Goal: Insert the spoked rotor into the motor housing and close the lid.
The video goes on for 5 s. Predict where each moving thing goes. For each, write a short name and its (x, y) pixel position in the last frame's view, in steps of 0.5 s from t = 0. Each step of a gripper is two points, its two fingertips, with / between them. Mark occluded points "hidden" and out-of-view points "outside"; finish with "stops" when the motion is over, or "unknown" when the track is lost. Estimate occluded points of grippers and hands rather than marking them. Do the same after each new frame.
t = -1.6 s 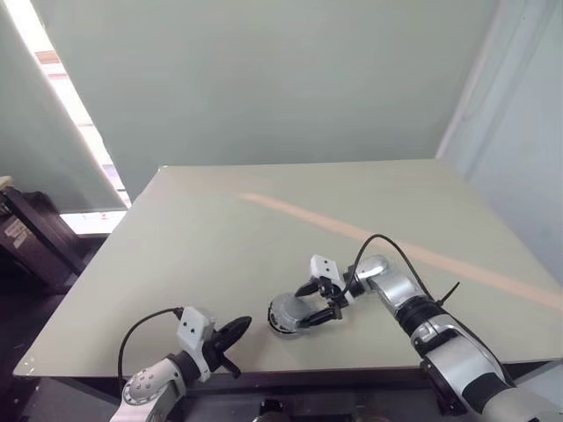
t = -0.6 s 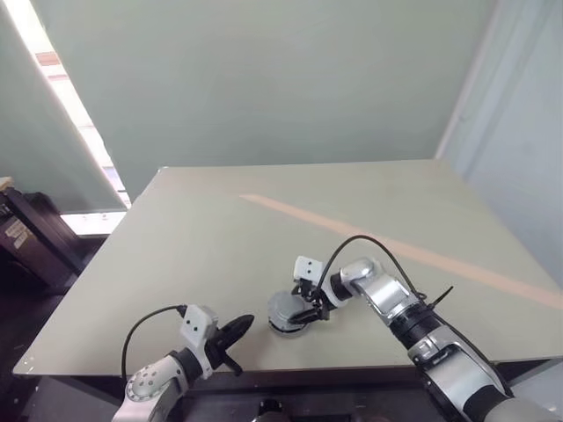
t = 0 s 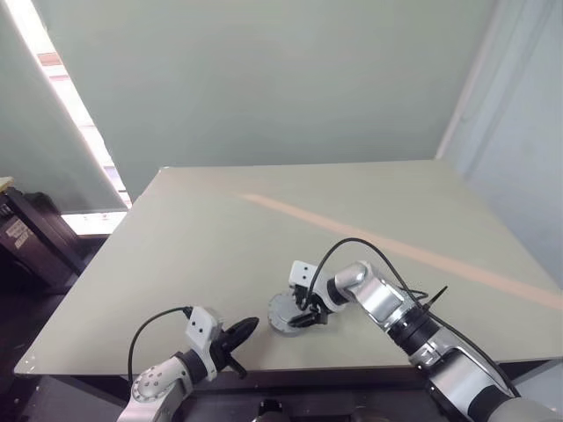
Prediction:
left gripper: (258, 318)/(259, 320) (258, 318)/(260, 320) (259, 318)/(261, 320) (260, 318)/(261, 320) (261, 318)/(262, 320) (261, 318)/(263, 319) (260, 318)/(262, 320) (255, 314)/(257, 317) (240, 301)/(242, 304) (242, 304)/(243, 305) (244, 305)/(245, 307)
right gripper: (291, 295)/(288, 323) (288, 296)/(284, 322) (285, 296)/(280, 322) (283, 296)/(278, 322) (282, 296)/(277, 322) (281, 295)/(276, 321) stops

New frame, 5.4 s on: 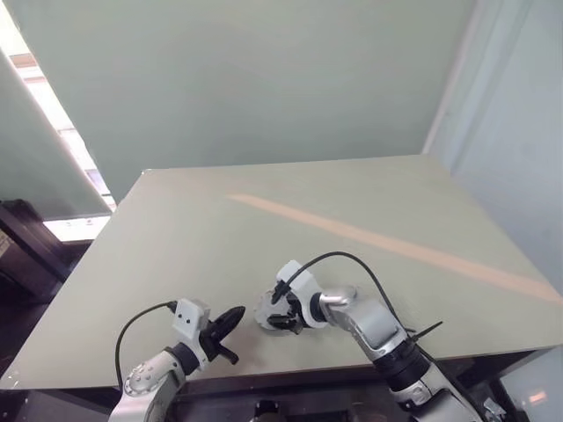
left gripper: (245, 307)/(245, 309) (244, 309)/(245, 311) (244, 309)/(245, 311) (238, 307)/(240, 309) (228, 310)/(229, 312) (231, 310)/(232, 312) (237, 311)/(238, 313) (245, 309)/(246, 312) (253, 308)/(254, 311) (260, 305)/(262, 308) (262, 304)/(264, 307)
right gripper: (272, 295)/(267, 320) (269, 295)/(261, 320) (274, 293)/(262, 321) (276, 288)/(262, 319) (278, 294)/(266, 322) (277, 293)/(265, 319) (277, 292)/(264, 318) (277, 293)/(265, 318) (277, 293)/(266, 318) (279, 288)/(270, 308) (281, 275)/(277, 283)

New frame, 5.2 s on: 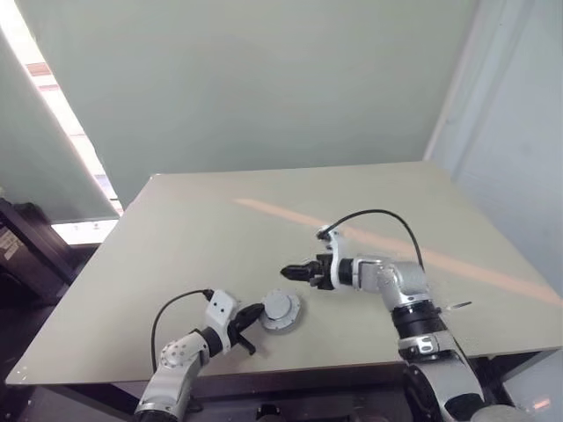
gray round lid: (280, 309) (280, 309) (278, 310) (278, 310) (275, 309) (273, 309) (272, 309) (270, 309) (265, 308) (261, 300) (260, 289)
gray round motor housing: (281, 315) (281, 315) (279, 316) (279, 316) (277, 316) (275, 315) (275, 315) (273, 315) (268, 314) (263, 307) (261, 295)
left gripper: (263, 304)/(265, 307) (264, 304)/(265, 307) (262, 305)/(264, 308) (262, 305)/(264, 308) (259, 306)/(261, 308) (257, 306)/(259, 309) (252, 303)/(259, 308) (239, 305)/(255, 309) (231, 303)/(244, 307) (243, 291)/(240, 300) (250, 283)/(245, 297)
right gripper: (281, 270)/(281, 273) (294, 294)/(312, 305) (287, 297)/(303, 311) (280, 301)/(297, 316) (283, 303)/(295, 314) (287, 305)/(292, 312) (286, 305)/(292, 312) (284, 305)/(290, 312) (280, 304)/(286, 311) (277, 297)/(282, 306) (276, 286)/(280, 296)

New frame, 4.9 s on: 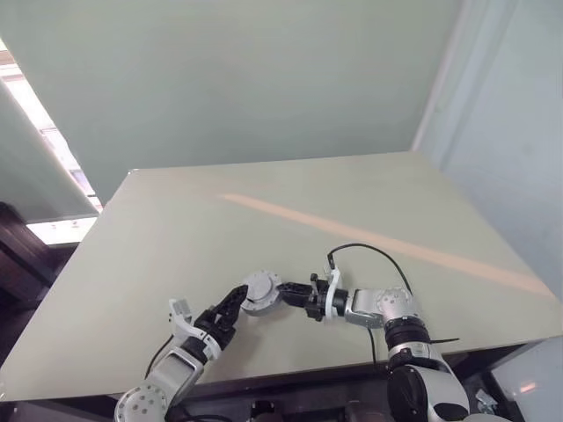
gray round lid: (260, 289) (257, 287) (257, 285) (256, 282) (245, 271) (211, 266) (182, 275) (181, 281) (177, 284) stops
gray round motor housing: (262, 295) (259, 293) (258, 291) (256, 287) (245, 276) (213, 270) (185, 278) (184, 285) (181, 289) stops
left gripper: (247, 285)/(244, 298) (259, 276)/(252, 293) (259, 276)/(254, 287) (254, 273)/(251, 284) (242, 263)/(240, 273) (209, 258)/(209, 267) (184, 266)/(186, 275) (183, 267)/(185, 276) (173, 264)/(179, 277) (204, 251)/(217, 267) (248, 252)/(274, 265)
right gripper: (276, 287)/(281, 296) (274, 284)/(279, 294) (271, 282)/(278, 294) (269, 278)/(277, 291) (269, 273)/(273, 280) (279, 269)/(274, 281) (295, 267)/(275, 292) (295, 268)/(276, 293) (300, 265)/(280, 290) (320, 263)/(299, 285) (341, 264)/(319, 284)

